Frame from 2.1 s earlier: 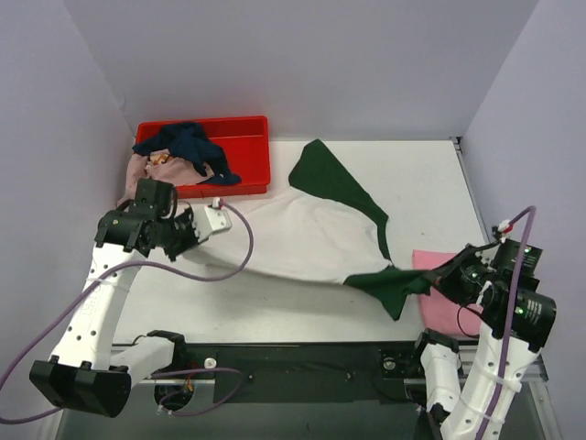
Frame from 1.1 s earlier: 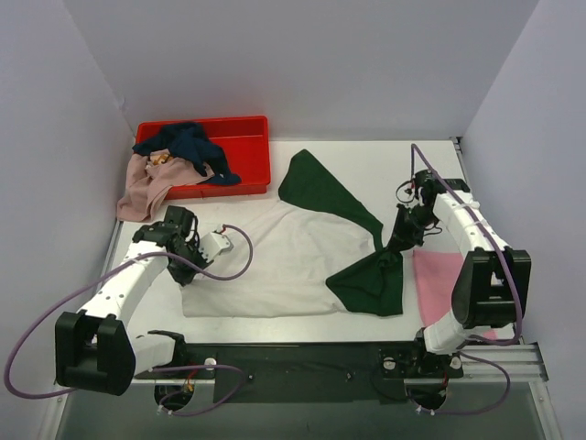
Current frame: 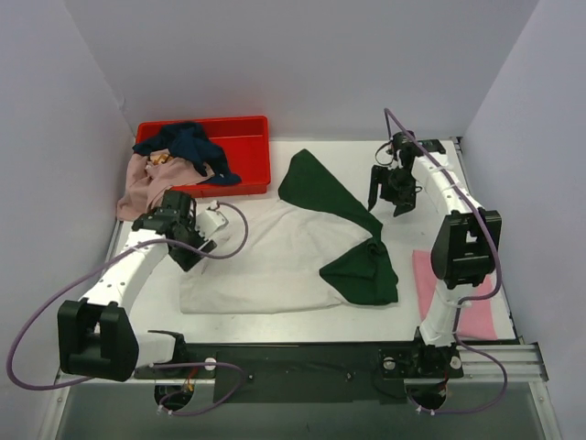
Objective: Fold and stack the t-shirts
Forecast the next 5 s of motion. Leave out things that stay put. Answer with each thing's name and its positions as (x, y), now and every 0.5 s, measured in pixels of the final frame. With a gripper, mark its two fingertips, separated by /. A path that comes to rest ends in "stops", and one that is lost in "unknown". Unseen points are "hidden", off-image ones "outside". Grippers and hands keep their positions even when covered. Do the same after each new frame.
robot's left gripper: (178, 248)/(192, 265) (207, 293)/(210, 315) (205, 301)/(205, 301) (203, 298)/(203, 298) (207, 289)/(204, 308) (333, 258)/(332, 268) (376, 286)/(375, 299) (378, 288)/(378, 288) (351, 253)/(351, 253) (335, 252)/(335, 252) (323, 236)/(327, 241)
robot's right gripper: (370, 210)/(394, 215) (386, 288)/(405, 300) (393, 303)/(395, 305) (408, 296)/(411, 299) (408, 296)/(423, 309) (394, 293)/(397, 296) (396, 297)/(397, 299) (396, 297)/(398, 299) (394, 298)/(396, 301) (392, 299)/(394, 301) (385, 268)/(388, 270)

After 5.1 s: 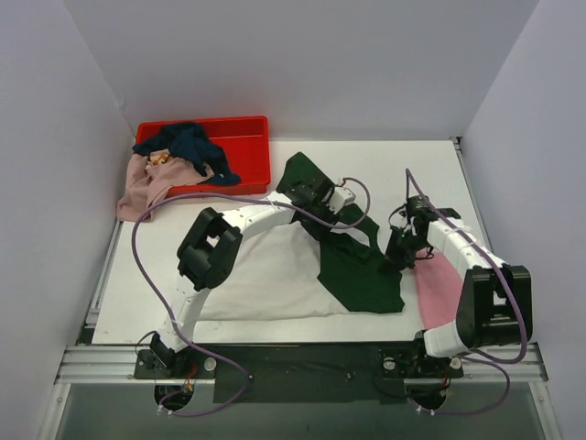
robot's left gripper: (319, 232)/(325, 238) (315, 222)/(323, 231) (276, 195)/(285, 205) (198, 213)/(209, 217) (186, 218)/(197, 225) (201, 227)/(207, 237) (201, 228)/(201, 228) (185, 209)/(185, 209) (184, 243)/(184, 243) stops
robot's right gripper: (378, 270)/(380, 271) (363, 256)/(366, 257) (364, 221)/(366, 223) (345, 172)/(361, 180) (320, 190)/(330, 194) (328, 197)/(330, 198) (338, 192)/(340, 193) (354, 207)/(356, 208) (345, 258)/(348, 258) (363, 262)/(375, 264) (360, 231)/(368, 235)

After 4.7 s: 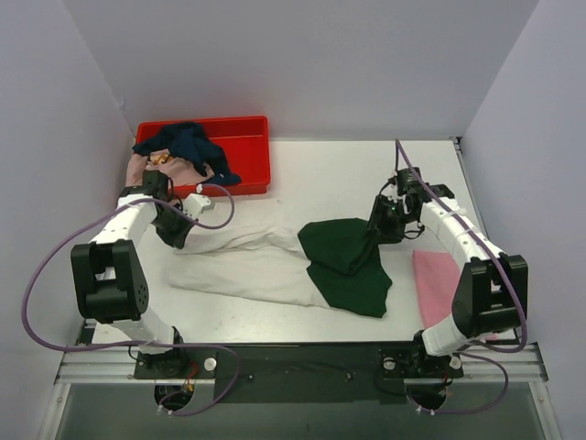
robot's left gripper: (183, 246)/(183, 246) (183, 244)/(183, 244) (183, 242)/(183, 242) (183, 235)/(183, 235) (188, 208)/(188, 208) (183, 207)/(183, 207) (183, 204)/(196, 210) (189, 220)/(200, 222) (199, 219)/(200, 219) (193, 208)/(193, 208) (195, 202)/(195, 202)
robot's right gripper: (363, 237)/(375, 242) (358, 236)/(367, 241) (357, 240)/(370, 246) (363, 242)/(366, 243) (368, 229)/(371, 231) (389, 263)/(391, 265) (385, 269)/(388, 271) (387, 263)/(390, 265) (387, 262)/(389, 263) (387, 258)/(390, 259) (387, 253)/(390, 255)

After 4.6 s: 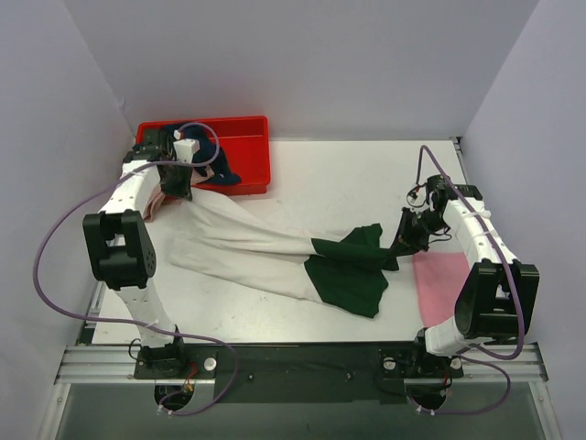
white and green t-shirt: (282, 254) (282, 253) (282, 253) (282, 253) (282, 253) (282, 253) (282, 252) (284, 244) (288, 238) (286, 245) (282, 252)
robot's left gripper: (191, 198)/(191, 198) (198, 207)/(200, 207) (200, 207)/(206, 208) (197, 202)/(201, 203) (194, 209)/(200, 211) (190, 208)/(203, 211) (199, 214)/(199, 214) (197, 183)/(197, 183) (197, 187)/(197, 187) (189, 202)/(189, 202) (180, 232)/(180, 232)
robot's right gripper: (388, 255)/(390, 256) (387, 253)/(390, 255) (387, 255)/(390, 256) (387, 255)/(390, 257) (387, 255)/(390, 257) (387, 255)/(390, 257) (387, 255)/(390, 257) (393, 236)/(395, 237) (390, 237)/(393, 238) (372, 276)/(375, 277) (380, 282)/(382, 283)

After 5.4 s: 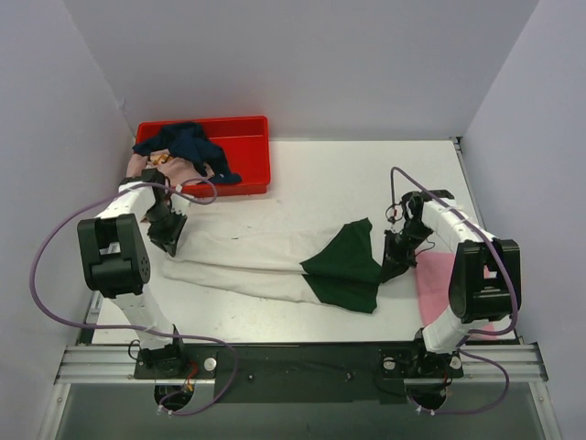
robot's left gripper: (171, 253)/(174, 254) (174, 205)/(188, 212) (268, 206)/(275, 218) (311, 217)/(319, 231) (338, 236)/(347, 245) (342, 245)/(344, 247) (344, 241)/(344, 241) (308, 239)/(308, 239) (296, 262)/(296, 262) (303, 243)/(303, 243) (305, 236)/(305, 236)
robot's right gripper: (378, 280)/(382, 282) (381, 269)/(396, 280) (383, 270)/(388, 275) (382, 265)/(384, 267) (379, 272)/(381, 273) (380, 272)/(382, 273) (382, 269)/(385, 270) (355, 286)/(357, 286) (351, 301)/(353, 301) (361, 261)/(363, 261) (361, 243)/(364, 243)

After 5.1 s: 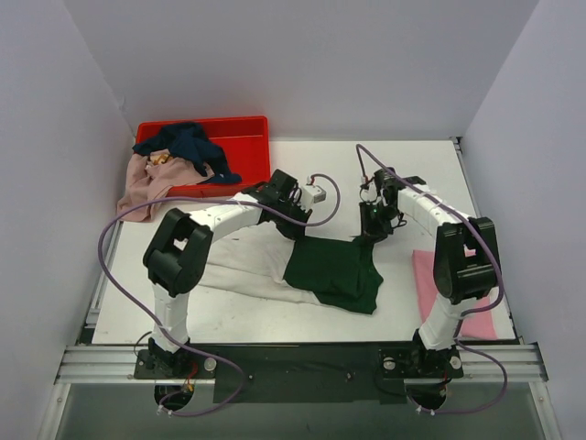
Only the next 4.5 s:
white and green t-shirt: (275, 260) (275, 260) (275, 260) (282, 247) (287, 245) (303, 241) (317, 238) (317, 237) (322, 229) (323, 226)
robot's left gripper: (303, 238)/(303, 239) (281, 212)/(287, 219) (211, 258)/(216, 263) (220, 269)/(225, 278) (204, 271)/(208, 277) (227, 303)/(229, 315) (234, 291)/(234, 307) (254, 284)/(250, 306) (264, 279)/(261, 302) (284, 294)/(274, 318)
robot's right gripper: (361, 244)/(366, 245) (357, 232)/(363, 232) (357, 282)/(360, 283) (370, 217)/(373, 217) (366, 233)/(369, 234) (368, 194)/(370, 196) (377, 179)/(387, 187) (365, 190)/(370, 197) (356, 156)/(364, 171) (352, 218)/(372, 229)

